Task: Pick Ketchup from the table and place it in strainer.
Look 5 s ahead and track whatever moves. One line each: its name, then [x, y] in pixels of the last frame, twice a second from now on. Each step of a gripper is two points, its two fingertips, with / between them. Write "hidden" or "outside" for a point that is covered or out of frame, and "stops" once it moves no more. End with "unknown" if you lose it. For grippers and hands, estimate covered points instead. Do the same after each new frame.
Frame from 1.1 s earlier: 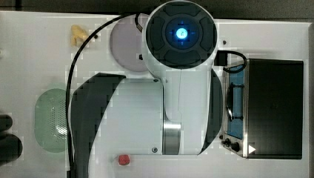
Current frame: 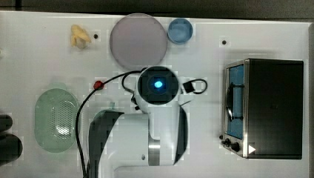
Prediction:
red ketchup bottle: hidden hidden [150, 106] [151, 106] [154, 104] [156, 103] [145, 100] [101, 106] [72, 116] [60, 117] [61, 120]
gripper: [168, 114]/[143, 104] [162, 107]/[138, 109] [160, 108]/[139, 111] [160, 109]/[140, 111] [159, 110]/[145, 111] [163, 111]/[147, 113] [156, 106]/[137, 109] [105, 115]/[86, 118] [74, 125]/[56, 125] [63, 127]/[45, 125] [66, 127]/[42, 124]

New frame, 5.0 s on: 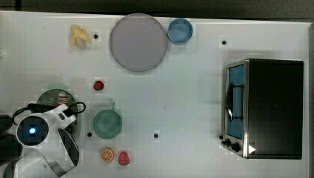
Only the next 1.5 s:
gripper: [66, 128]/[43, 125] [68, 105]/[41, 99] [131, 81]/[107, 63] [226, 96]/[207, 68]

